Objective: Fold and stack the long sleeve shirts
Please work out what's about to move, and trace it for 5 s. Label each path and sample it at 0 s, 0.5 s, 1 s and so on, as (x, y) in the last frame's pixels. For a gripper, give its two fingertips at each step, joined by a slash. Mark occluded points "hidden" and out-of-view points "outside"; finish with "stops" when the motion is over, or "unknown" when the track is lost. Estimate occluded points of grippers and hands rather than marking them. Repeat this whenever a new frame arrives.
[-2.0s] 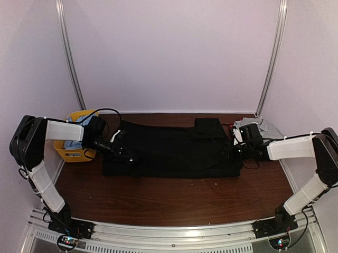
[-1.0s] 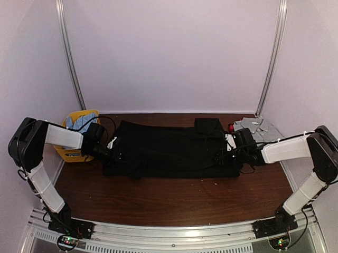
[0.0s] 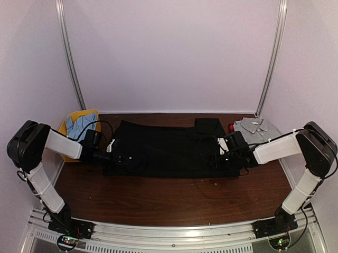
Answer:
robot's left gripper: (130, 164)/(130, 163) (131, 150)/(131, 150) (130, 148)/(130, 148) (127, 163)/(127, 163) (129, 140)/(129, 140) (126, 162)/(126, 162) (122, 160)/(125, 159) (112, 157)/(115, 156) (129, 152)/(133, 151) (132, 167)/(135, 167) (131, 171)/(134, 170)
robot's right gripper: (207, 163)/(214, 162) (211, 156)/(218, 155) (212, 156)/(220, 156) (212, 156)/(221, 156) (213, 156)/(221, 156) (212, 156)/(221, 156) (214, 160)/(222, 159) (219, 162)/(227, 161) (200, 151)/(207, 150) (182, 155)/(188, 154) (191, 158)/(198, 157)

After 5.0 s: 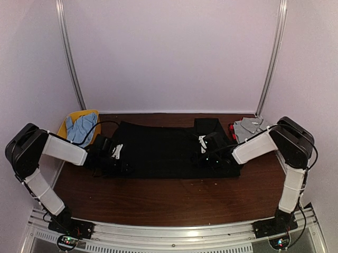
black long sleeve shirt: (173, 151) (175, 159) (177, 165) (177, 166) (177, 166) (177, 166) (175, 166) stops
robot's left gripper: (132, 171)/(134, 171) (131, 182)/(134, 182) (124, 184)/(130, 184) (116, 145)/(133, 144) (120, 146)/(138, 146) (121, 146)/(138, 146) (121, 146)/(139, 147) (122, 147)/(139, 147) (123, 149)/(140, 149) (123, 150)/(140, 151) (125, 152)/(142, 153)
robot's right gripper: (192, 159)/(199, 157) (198, 172)/(205, 170) (200, 178)/(210, 175) (207, 135)/(221, 134) (217, 139)/(229, 139) (214, 143)/(223, 144) (216, 143)/(220, 145) (219, 140)/(219, 140) (221, 137)/(221, 137) (223, 146)/(223, 146) (226, 163)/(226, 163)

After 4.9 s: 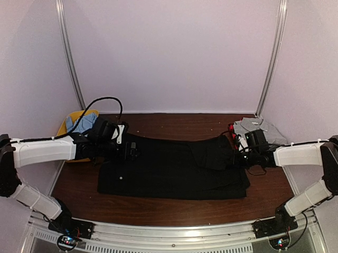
black long sleeve shirt: (174, 168) (174, 169) (174, 169) (174, 169) (176, 167) (182, 159) (185, 159) (186, 160) (187, 161) (190, 163) (185, 167)
robot's left gripper: (124, 152)/(141, 153) (126, 154)/(143, 155) (126, 155)/(143, 156) (124, 153)/(141, 155) (119, 131)/(136, 131) (132, 124)/(144, 133) (137, 131)/(144, 143) (135, 137)/(138, 141) (133, 142)/(134, 143) (131, 159)/(132, 160) (124, 156)/(128, 161)
robot's right gripper: (225, 161)/(225, 161) (221, 169)/(225, 171) (219, 175)/(224, 176) (221, 169)/(221, 169) (226, 143)/(226, 143) (244, 101)/(244, 101) (254, 100)/(254, 100) (257, 100)/(257, 100) (261, 99)/(261, 99) (267, 108)/(267, 108) (260, 119)/(260, 119)

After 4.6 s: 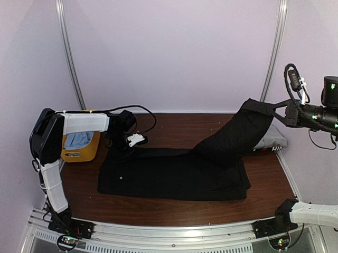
black long sleeve shirt: (191, 163) (184, 168) (177, 172) (176, 173) stops
robot's left gripper: (130, 160)/(131, 161) (123, 155)/(128, 161) (127, 130)/(137, 139) (163, 133)/(170, 150) (187, 137)/(193, 157) (197, 135)/(200, 144) (198, 143)/(198, 144) (194, 131)/(194, 132) (209, 168)/(209, 168) (209, 181)/(209, 182) (216, 197)/(216, 197)
robot's right gripper: (266, 109)/(266, 109) (258, 123)/(258, 123) (233, 134)/(233, 134) (207, 138)/(207, 138) (203, 138)/(203, 138) (204, 141)/(204, 141) (204, 140)/(206, 143) (225, 132)/(231, 136) (232, 132)/(239, 136) (232, 139)/(239, 142) (231, 142)/(238, 145)

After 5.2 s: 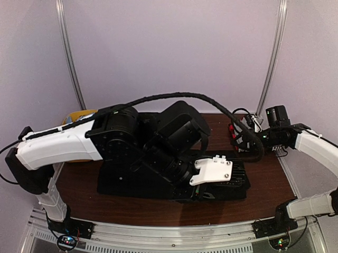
black long sleeve shirt: (175, 174) (175, 172) (175, 168) (174, 170) (173, 172) (173, 173) (173, 173) (173, 173) (173, 173) (172, 172) (167, 169)
robot's left gripper: (213, 195)/(213, 196) (194, 153)/(195, 154) (168, 133)/(168, 133) (148, 139)/(148, 140) (140, 145)/(141, 145) (134, 150)/(134, 150) (129, 152)/(129, 152) (119, 153)/(127, 154) (115, 142)/(131, 143) (126, 154)/(140, 155) (125, 164)/(139, 165)
robot's right gripper: (231, 142)/(238, 146) (230, 144)/(237, 147) (229, 144)/(237, 148) (227, 146)/(235, 149) (221, 156)/(228, 158) (222, 158)/(229, 160) (223, 159)/(230, 161) (225, 151)/(233, 152) (232, 156)/(241, 157) (223, 171)/(233, 171) (211, 161)/(221, 161)

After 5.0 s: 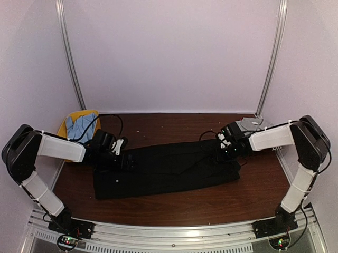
black long sleeve shirt: (166, 169) (163, 164) (172, 166) (177, 172) (174, 171) (175, 165) (180, 164) (182, 165) stops
robot's left gripper: (124, 165)/(139, 166) (127, 170)/(140, 171) (153, 178)/(166, 184) (158, 186)/(172, 195) (147, 180)/(164, 192) (144, 183)/(161, 193) (154, 192)/(169, 202) (167, 196)/(180, 212) (148, 174)/(164, 189) (132, 168)/(149, 179) (138, 179)/(151, 191)
robot's right gripper: (210, 160)/(220, 160) (197, 135)/(207, 133) (202, 131)/(212, 128) (209, 129)/(219, 127) (204, 138)/(214, 136) (199, 128)/(208, 125) (205, 123)/(216, 120) (212, 138)/(226, 135) (198, 180)/(212, 171) (192, 214)/(202, 200) (197, 211)/(199, 207)

